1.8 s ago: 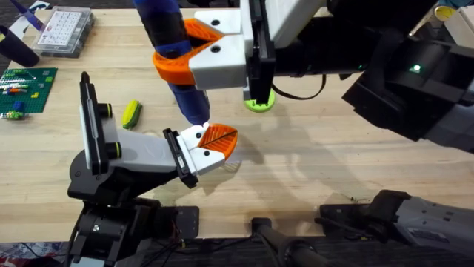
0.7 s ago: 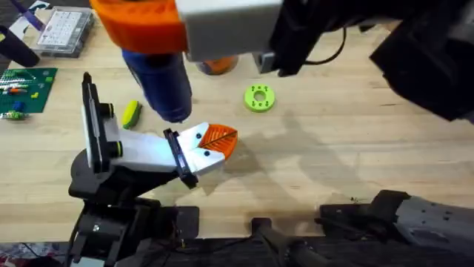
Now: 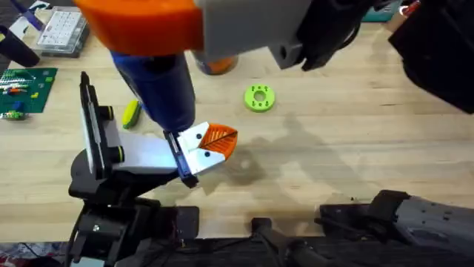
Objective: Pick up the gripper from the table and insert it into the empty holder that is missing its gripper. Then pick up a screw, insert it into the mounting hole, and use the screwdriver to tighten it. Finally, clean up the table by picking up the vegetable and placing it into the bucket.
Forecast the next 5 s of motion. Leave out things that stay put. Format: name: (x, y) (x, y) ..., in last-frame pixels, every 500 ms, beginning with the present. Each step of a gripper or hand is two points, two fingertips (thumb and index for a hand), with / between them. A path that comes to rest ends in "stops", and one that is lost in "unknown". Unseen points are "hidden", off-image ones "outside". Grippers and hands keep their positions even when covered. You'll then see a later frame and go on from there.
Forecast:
blue electric screwdriver: (142, 31) (145, 35) (148, 39) (156, 43) (161, 47) (158, 46) (160, 54) (163, 60) (164, 65) stops
right gripper: (76, 0)/(100, 0) (88, 13)/(110, 0) (99, 24)/(119, 0) (119, 38)/(135, 4) (133, 47)/(146, 7) (131, 49)/(143, 10) (137, 59)/(146, 22) (142, 67)/(150, 32) (147, 73)/(153, 39) stops

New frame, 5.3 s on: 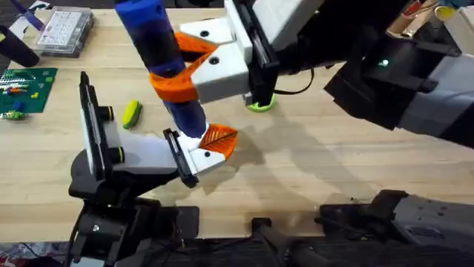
blue electric screwdriver: (167, 68) (167, 67) (167, 67) (167, 68) (168, 69) (169, 69) (169, 70) (170, 70) (171, 69) (178, 53) (223, 25)
right gripper: (150, 76)/(156, 43) (150, 73)/(156, 41) (150, 73)/(156, 41) (150, 74)/(156, 42) (151, 75)/(157, 43) (152, 75)/(158, 44) (153, 76)/(159, 44) (153, 76)/(159, 45) (155, 75)/(161, 44) (158, 56)/(168, 28) (195, 17)/(211, 0)

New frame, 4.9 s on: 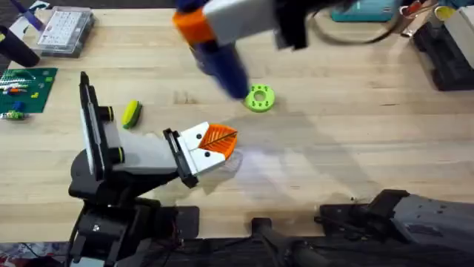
blue electric screwdriver: (201, 26) (297, 29) (335, 60) (329, 85) (333, 91) stops
left gripper: (236, 130)/(238, 132) (236, 130)/(238, 132) (236, 130)/(238, 132) (236, 130)/(238, 132) (236, 130)/(238, 132) (235, 128)/(239, 135) (228, 117)/(246, 150) (219, 105)/(245, 141) (167, 73)/(213, 93) (136, 70)/(188, 82) (109, 78)/(161, 84)
right gripper: (174, 19)/(189, 0) (269, 23)/(285, 9) (313, 71)/(322, 52) (310, 96)/(317, 79) (312, 110)/(320, 88) (312, 107)/(323, 80) (315, 92)/(332, 59) (334, 36)/(367, 16) (361, 50)/(396, 39) (364, 56)/(401, 44) (366, 60)/(404, 48)

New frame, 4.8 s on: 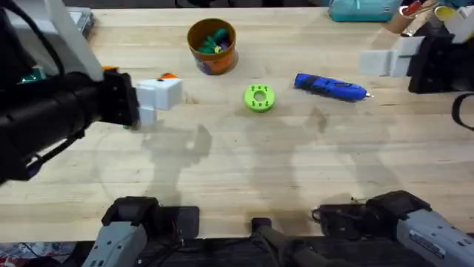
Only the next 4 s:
left gripper: (117, 68)/(173, 76) (96, 92)/(142, 97) (109, 108)/(151, 108) (117, 118)/(156, 115) (117, 118)/(156, 115) (116, 116)/(156, 113) (113, 108)/(157, 106) (112, 99)/(159, 97) (113, 95)/(161, 93)
right gripper: (366, 59)/(404, 47) (366, 60)/(404, 48) (365, 61)/(403, 49) (365, 61)/(403, 49) (365, 62)/(403, 50) (365, 63)/(405, 53) (363, 67)/(410, 62) (359, 72)/(410, 71) (357, 76)/(404, 76)
human hand: outside outside outside outside outside outside outside (307, 189)/(319, 174) (309, 90)/(327, 78)

